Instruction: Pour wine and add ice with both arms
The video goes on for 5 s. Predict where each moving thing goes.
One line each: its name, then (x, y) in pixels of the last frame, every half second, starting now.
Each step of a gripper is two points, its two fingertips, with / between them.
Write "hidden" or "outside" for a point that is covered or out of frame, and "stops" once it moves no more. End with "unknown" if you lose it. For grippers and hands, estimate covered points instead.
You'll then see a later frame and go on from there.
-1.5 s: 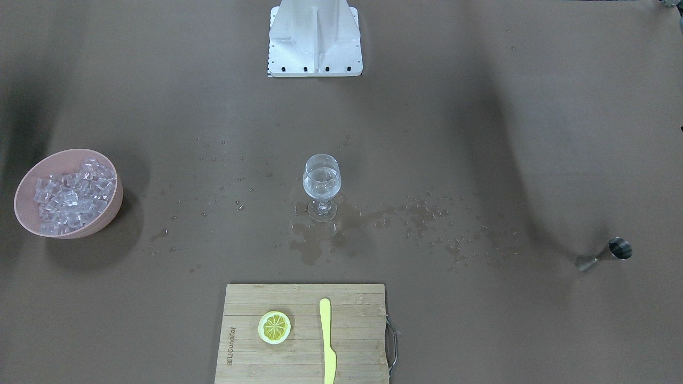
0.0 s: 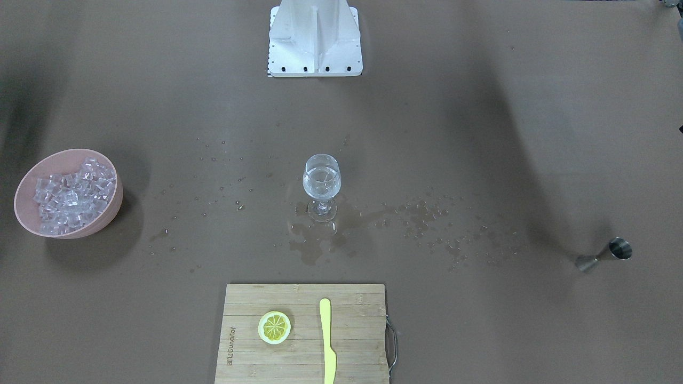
robot's left gripper: outside/(682, 134) outside/(682, 134) outside/(682, 134) outside/(677, 134) outside/(673, 155) outside/(667, 170) outside/(643, 187) (662, 209)/(622, 194) (650, 226)/(608, 214) (630, 232)/(590, 225) (626, 244)/(587, 241)

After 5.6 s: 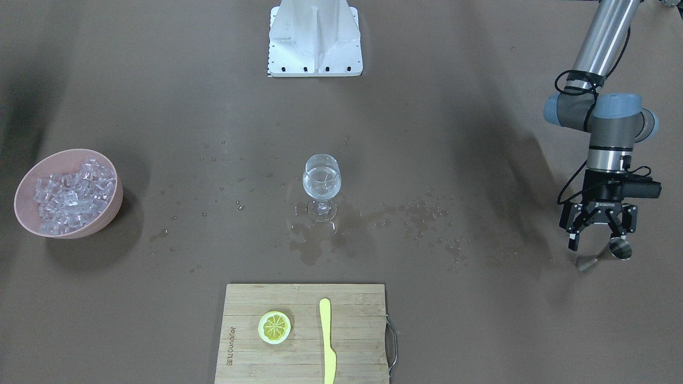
steel jigger: (604, 255) (604, 255) (604, 255) (604, 255) (603, 255) (600, 257) (557, 240) (495, 215) (432, 190) (406, 184) (385, 180)
robot's left gripper: (611, 252)/(573, 251) (619, 258)/(581, 259) (627, 265)/(588, 268) (626, 267)/(589, 271) (616, 272)/(596, 274) (606, 274)/(594, 275) (586, 276)/(573, 274) (522, 257)/(509, 253) (436, 217)/(422, 213) (388, 194)/(374, 191) (371, 192)/(359, 191)

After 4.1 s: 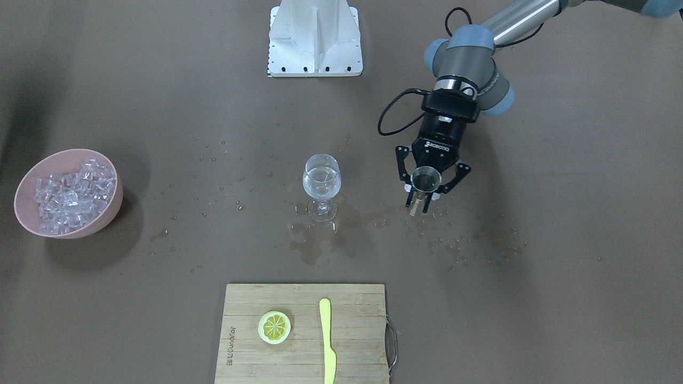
steel jigger: (424, 187) (403, 183) (382, 180) (361, 176) (358, 173) (356, 170) (356, 167) (356, 164) (359, 161) (381, 161) (429, 179)
robot's left gripper: (425, 213)/(411, 209) (385, 193)/(371, 190) (369, 192)/(358, 191) (362, 194)/(353, 193) (354, 186)/(348, 186) (353, 184)/(348, 184) (355, 185)/(352, 185) (355, 180)/(354, 180) (355, 178)/(355, 178) (359, 172)/(356, 172) (428, 195)/(416, 194)

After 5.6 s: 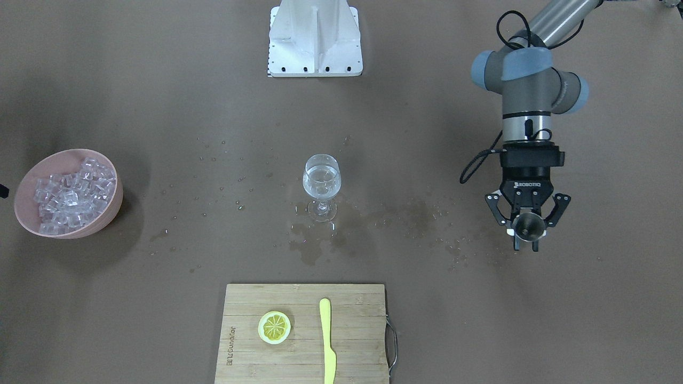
steel jigger: (526, 227) (567, 248) (609, 268) (618, 272) (612, 269) (602, 265) stops
robot's left gripper: (532, 251)/(516, 250) (576, 276)/(562, 276) (610, 287)/(597, 287) (625, 290)/(612, 291) (614, 286)/(602, 286) (608, 282)/(589, 283) (610, 263)/(574, 262) (612, 226)/(577, 222) (610, 195)/(579, 190) (625, 176)/(597, 173) (628, 174)/(601, 171)
robot's right gripper: (7, 195)/outside (58, 197)/(14, 216) (86, 188)/(41, 203) (87, 184)/(41, 198) (85, 184)/(39, 199) (85, 182)/(39, 197) (86, 182)/(40, 197) (86, 183)/(40, 198) (88, 186)/(44, 198) (88, 184)/(52, 194) (77, 189)/(61, 194)

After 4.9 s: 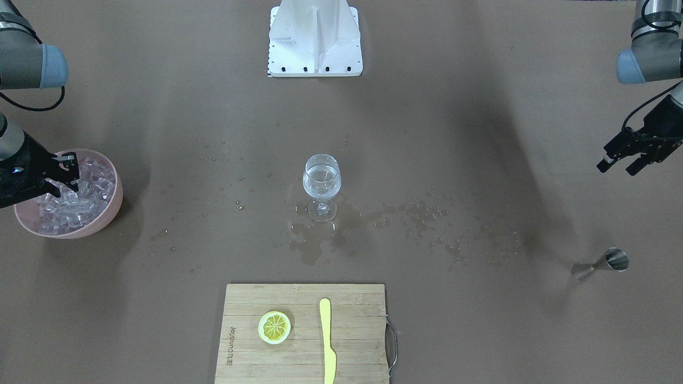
clear ice cube: (70, 198) (70, 198) (70, 198) (70, 198) hidden hidden hidden hidden hidden (106, 183) (207, 160)
robot's right gripper: (77, 189)/(61, 194) (71, 193)/(70, 193) (65, 197)/(65, 197) (66, 197)/(49, 202) (82, 197)/(39, 199) (86, 202)/(47, 197) (88, 207)/(54, 203) (79, 209)/(59, 206) (73, 212)/(63, 211) (116, 187)/(105, 187) (225, 157)/(215, 158)

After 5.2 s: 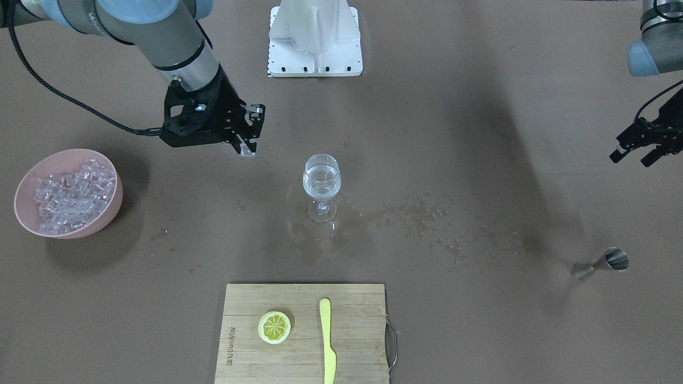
clear ice cube: (246, 150) (271, 159) (295, 168) (319, 177) stops
robot's left gripper: (643, 165)/(613, 161) outside/(651, 154) outside/(664, 152) outside/(665, 152) outside/(665, 151) outside/(660, 148) outside/(658, 146) outside/(659, 142) outside/(677, 138) outside/(682, 136) outside/(682, 132)
robot's right gripper: (255, 153)/(244, 154) (309, 158)/(298, 159) (326, 166)/(315, 166) (334, 171)/(311, 171) (277, 164)/(229, 167) (92, 177)/(39, 188) outside outside outside outside outside

